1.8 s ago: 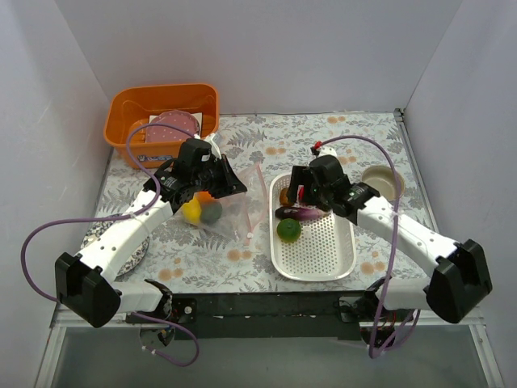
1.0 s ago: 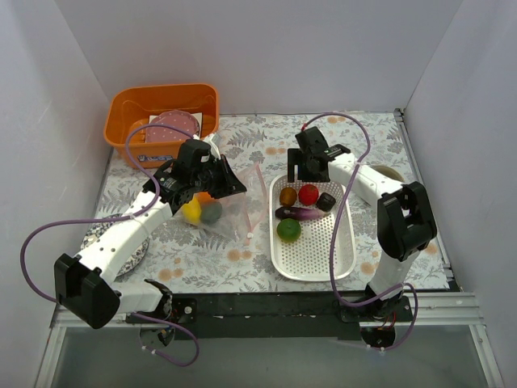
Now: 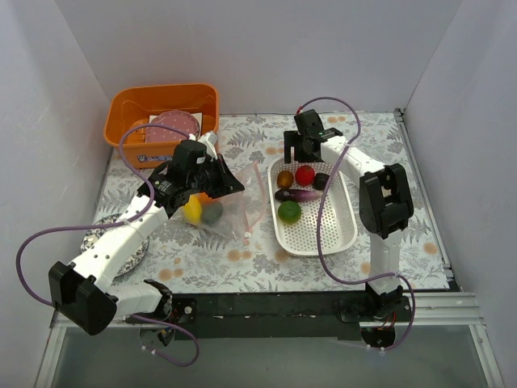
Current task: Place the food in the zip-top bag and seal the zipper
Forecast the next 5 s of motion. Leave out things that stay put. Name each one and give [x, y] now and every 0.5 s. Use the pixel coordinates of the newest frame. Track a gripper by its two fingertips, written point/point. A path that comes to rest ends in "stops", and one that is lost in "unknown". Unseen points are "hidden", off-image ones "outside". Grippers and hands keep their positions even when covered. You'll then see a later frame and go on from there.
robot's right gripper: [289, 161]/[311, 161] [294, 177]/[316, 178] [283, 208]/[301, 211] [281, 209]/[298, 213] [282, 204]/[298, 209] [283, 206]/[295, 211] [285, 207]/[297, 211] [290, 210]/[301, 214] [289, 210]/[305, 214] [285, 209]/[299, 213] [287, 209]/[299, 213]

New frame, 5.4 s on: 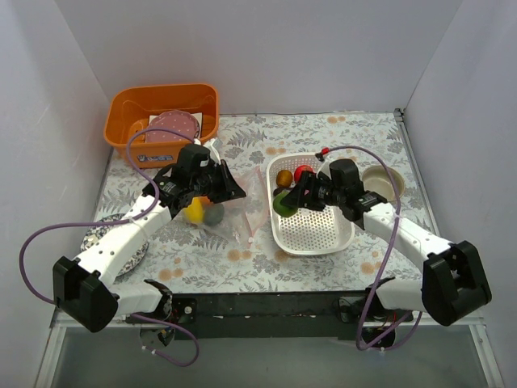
green-yellow citrus fruit: [285, 205] [273, 202] [265, 202] [260, 202] [253, 208] [239, 213] [224, 217] stops
robot's right gripper: [282, 201]/[295, 203] [265, 199]/[278, 199] [267, 194]/[281, 193] [255, 199]/[270, 198] [252, 194]/[270, 192] [265, 188]/[287, 186] [291, 198]/[313, 199] [290, 203]/[314, 204] [300, 195]/[325, 196] [291, 195]/[312, 188] [292, 200]/[310, 189]

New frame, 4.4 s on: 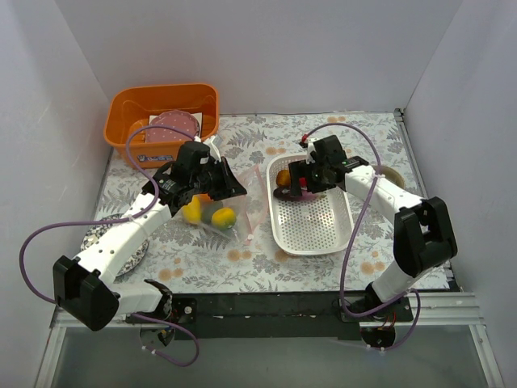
purple eggplant: [297, 194] [297, 196] [297, 198] [296, 199] [296, 199] [296, 199] [296, 199] [296, 197] [286, 198] [274, 200] [263, 200]
robot's right gripper: [292, 193]/[313, 188] [292, 199]/[311, 189] [292, 203]/[308, 194] [298, 207]/[309, 201] [298, 208]/[312, 201] [295, 200]/[310, 191] [295, 213]/[307, 206] [301, 211]/[307, 208] [283, 205]/[288, 201] [277, 216]/[283, 213] [266, 214]/[272, 211]

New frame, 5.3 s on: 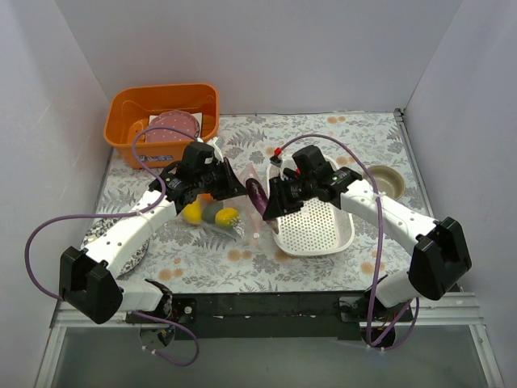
purple eggplant: [261, 203] [264, 213] [263, 216] [256, 202] [250, 198] [242, 201] [232, 201] stops
small dark fruit: hidden hidden hidden hidden hidden hidden hidden [321, 183] [321, 182] [319, 180] [317, 200]
robot's right gripper: [263, 218]/[269, 216] [269, 227]/[275, 226] [267, 229]/[273, 227] [252, 211]/[259, 211] [248, 205]/[255, 205] [256, 198]/[270, 196] [292, 193]/[312, 193] [313, 187]/[333, 186] [313, 176]/[330, 174] [314, 177]/[327, 176] [311, 199]/[324, 197]

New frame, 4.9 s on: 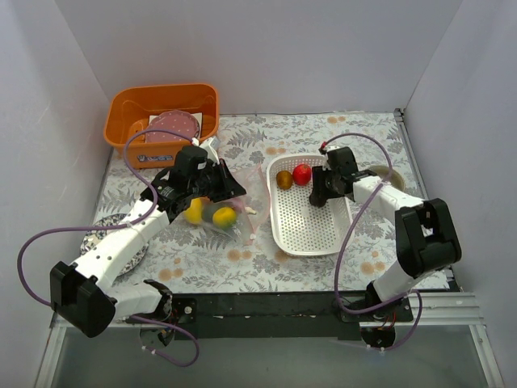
small dark fruit: [317, 198] [311, 213] [311, 215] [308, 215] [301, 207] [277, 205] [258, 202] [254, 201] [240, 219] stops
robot's right gripper: [313, 195]/[326, 194] [305, 212]/[320, 209] [306, 213]/[319, 212] [304, 213]/[316, 212] [297, 204]/[309, 204] [276, 196]/[286, 194] [253, 205]/[264, 201] [251, 196]/[267, 190] [275, 177]/[295, 174] [299, 182]/[322, 181] [306, 180]/[329, 179]

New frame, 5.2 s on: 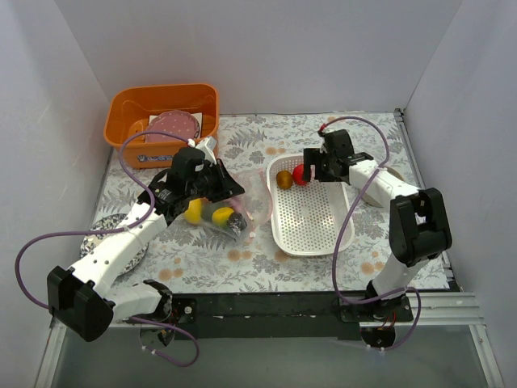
red tomato: [302, 175] [302, 175] [304, 180] [305, 194] [288, 201] [273, 207] [263, 203] [258, 192] [252, 195] [249, 198] [249, 200]
robot's right gripper: [303, 178]/[325, 178] [296, 170]/[314, 171] [300, 176]/[313, 176] [305, 189]/[318, 190] [288, 195]/[299, 193] [271, 206]/[281, 202] [261, 200]/[272, 197] [255, 191]/[265, 189] [249, 190]/[260, 189] [260, 184]/[277, 180] [293, 188]/[316, 190]

